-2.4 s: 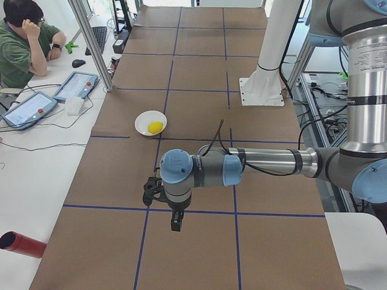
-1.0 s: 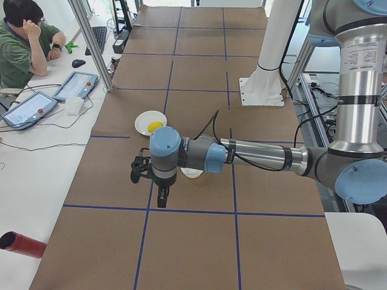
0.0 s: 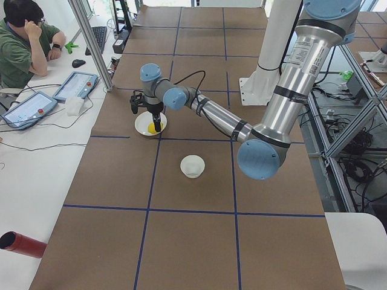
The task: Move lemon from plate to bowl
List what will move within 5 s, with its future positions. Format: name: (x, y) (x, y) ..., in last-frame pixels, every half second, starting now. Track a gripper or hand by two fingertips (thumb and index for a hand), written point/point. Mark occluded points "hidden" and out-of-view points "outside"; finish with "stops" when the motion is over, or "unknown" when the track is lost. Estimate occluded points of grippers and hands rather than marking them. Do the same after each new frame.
yellow lemon: (155, 127) (155, 127) (155, 127) (155, 127) (153, 126) (150, 124) (149, 124) (168, 141) (181, 153) (189, 161) (190, 164)
human hand on the left: (41, 23)/(31, 21) (41, 23)/(31, 21) (41, 23)/(32, 21) (41, 24)/(33, 21) (40, 24)/(31, 21) (38, 24)/(29, 20) (37, 24)/(28, 20) (36, 24)/(26, 21) (35, 23)/(25, 21) (35, 22)/(26, 20) (33, 20)/(24, 17)
robot's left gripper: (158, 131)/(157, 118) (160, 127)/(158, 114) (158, 130)/(154, 118) (157, 134)/(153, 123) (156, 133)/(153, 125) (150, 132)/(147, 124) (148, 130)/(148, 120) (166, 146)/(168, 135) (181, 163)/(182, 152) (187, 168)/(188, 157) (190, 170)/(191, 159)

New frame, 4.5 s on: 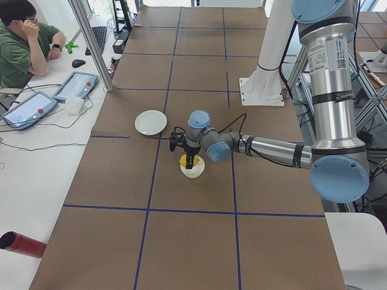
yellow lemon: (189, 161) (190, 164) (191, 166) (192, 169) hidden hidden hidden hidden hidden hidden hidden
human hand on the left: (36, 22)/(26, 21) (33, 20)/(24, 18) (30, 18)/(23, 14) (28, 17)/(21, 13) (26, 19)/(18, 15) (25, 21)/(16, 17) (26, 22)/(19, 18) (28, 23)/(25, 17) (33, 25)/(32, 20) (36, 29)/(34, 26) (32, 30)/(26, 31)
robot's left gripper: (187, 168)/(188, 157) (190, 170)/(191, 159) (192, 170)/(193, 155) (188, 169)/(192, 154) (176, 193)/(183, 175) (181, 212)/(188, 191) (185, 218)/(190, 196) (183, 216)/(189, 194) (181, 213)/(187, 192) stops

